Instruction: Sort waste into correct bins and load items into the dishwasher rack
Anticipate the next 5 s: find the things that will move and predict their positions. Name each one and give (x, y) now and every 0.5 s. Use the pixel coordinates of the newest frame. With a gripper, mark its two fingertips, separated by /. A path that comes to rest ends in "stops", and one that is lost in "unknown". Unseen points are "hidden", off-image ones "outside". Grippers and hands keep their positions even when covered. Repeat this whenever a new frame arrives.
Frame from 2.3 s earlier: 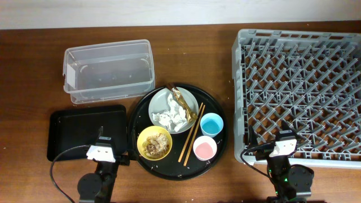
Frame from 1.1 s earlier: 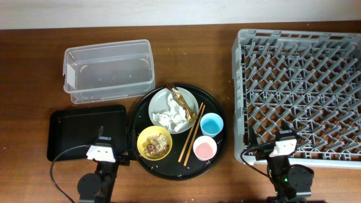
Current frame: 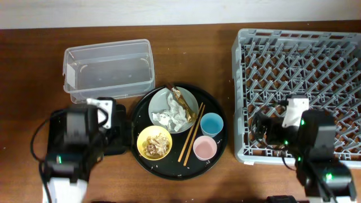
gold wrapper: (182, 103) (182, 103) (182, 103) (182, 98) (172, 84) (135, 69) stops
large crumpled white tissue: (176, 113) (176, 113) (176, 113) (174, 112) (171, 111) (171, 111) (171, 111) hidden hidden (118, 76) (118, 76)
robot's left gripper: (102, 125)/(132, 126) (145, 88)/(171, 94) (173, 96)/(188, 97) (180, 95)/(182, 95) (164, 62)/(164, 62) (123, 63)/(131, 61) (174, 108)/(188, 109) (170, 80)/(170, 80) (118, 59)/(132, 56) (157, 115)/(170, 116) (163, 110)/(163, 110)

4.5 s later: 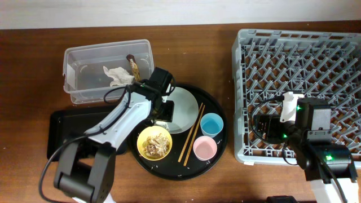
small crumpled white tissue: (160, 120) hidden hidden hidden (91, 89) (91, 89) (91, 89) (91, 89) (91, 89) hidden hidden
pink cup: (205, 148) (205, 148) (205, 148) (205, 149) (205, 149) (201, 152) (190, 120) (197, 105) (221, 99) (270, 108) (320, 117)
robot's left gripper: (157, 115)/(170, 116) (163, 110)/(163, 110) (110, 56)/(125, 54) (149, 90)/(169, 91) (187, 149)/(203, 158) (195, 150)/(195, 150) (174, 89)/(174, 89) (192, 94)/(192, 94) (193, 96)/(193, 96) (161, 100)/(170, 96) (111, 112)/(126, 106)
robot's right gripper: (255, 118)/(284, 119) (255, 118)/(284, 119) (255, 118)/(284, 119) (255, 118)/(284, 119) (254, 121)/(284, 122) (254, 121)/(284, 122) (230, 104)/(252, 99) (205, 109)/(209, 97) (205, 106)/(206, 96) (207, 103)/(212, 98) (308, 90)/(322, 97)

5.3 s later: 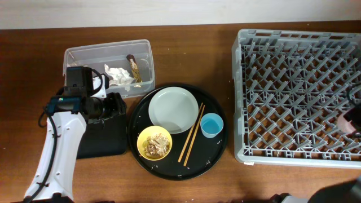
pink cup: (350, 122) (342, 125) (333, 128) (334, 128) (334, 127) (334, 127) (334, 127) (334, 128) (334, 129) (336, 131) (338, 132)
blue cup: (212, 125) (212, 125) (212, 125) (196, 106) (180, 87) (177, 88) (189, 87) (250, 92) (323, 107) (320, 112) (319, 113)
robot's left gripper: (111, 112)/(126, 106) (131, 91)/(147, 90) (196, 113)/(210, 119) (185, 98)/(185, 98) (173, 86)/(173, 86) (174, 88)/(174, 88) (172, 87)/(174, 85) (127, 101)/(143, 98) (124, 102)/(141, 98) (123, 104)/(141, 100) (114, 117)/(133, 113)
robot's right gripper: (350, 118)/outside (312, 93)/(331, 111) (283, 87)/(306, 99) (283, 88)/(308, 101) (202, 107)/(216, 95) (179, 107)/(188, 88) (181, 104)/(187, 92) (284, 92)/(301, 95) (313, 106)/(331, 119) (293, 84)/(318, 98) (201, 99)/(224, 93)

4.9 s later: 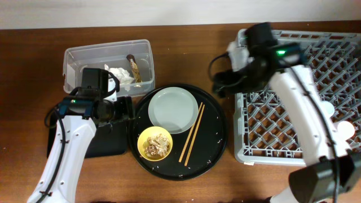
yellow bowl: (155, 143) (155, 143) (156, 143) (147, 136) (138, 128) (113, 118) (108, 114) (104, 111) (102, 108) (145, 124) (167, 120)
beige food scraps: (156, 145) (156, 145) (157, 145) (148, 138) (139, 131) (112, 125) (105, 126) (99, 135) stops
grey plate: (173, 110) (173, 110) (173, 110) (176, 109) (179, 108) (179, 108) (179, 108) (179, 108) (179, 108) (179, 108) (185, 106)
robot's left gripper: (114, 115)/(134, 111) (139, 123)/(158, 121) (171, 140)/(180, 140) (171, 142)/(172, 142) (153, 124)/(153, 124) (118, 106)/(118, 106) (105, 110)/(105, 110) (100, 108)/(100, 108) (97, 106)/(97, 106) (147, 122)/(147, 122) (183, 129)/(183, 129)
robot's right gripper: (213, 91)/(237, 87) (218, 103)/(244, 100) (240, 98)/(268, 99) stops

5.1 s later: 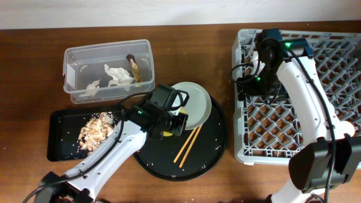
yellow bowl: (171, 120) (178, 100) (179, 101) (179, 101) (181, 102) (191, 96) (251, 76) (298, 61) (297, 62) hidden (281, 73)
robot's left gripper: (183, 123)/(183, 123) (191, 105)/(191, 105) (163, 101)/(178, 103) (110, 112)/(131, 106) stops
robot's right gripper: (240, 99)/(269, 100) (240, 99)/(269, 100) (231, 92)/(258, 93) (188, 102)/(207, 99) (191, 103)/(196, 103) (208, 94)/(208, 94) (316, 44)/(316, 44) (321, 62)/(322, 62) (301, 70)/(301, 70) (277, 75)/(284, 76) (208, 94)/(216, 94)

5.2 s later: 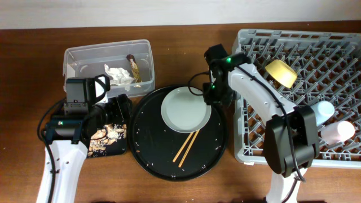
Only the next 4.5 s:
grey plate: (186, 110) (215, 76) (259, 46) (339, 41) (328, 55) (328, 57) stops
robot's right gripper: (208, 104)/(216, 103) (211, 112)/(212, 112) (302, 36)/(302, 36) outside (358, 56)/(358, 56) outside (324, 56)/(347, 61) (222, 88)/(246, 90) (196, 135)/(213, 140) (198, 137)/(215, 142)

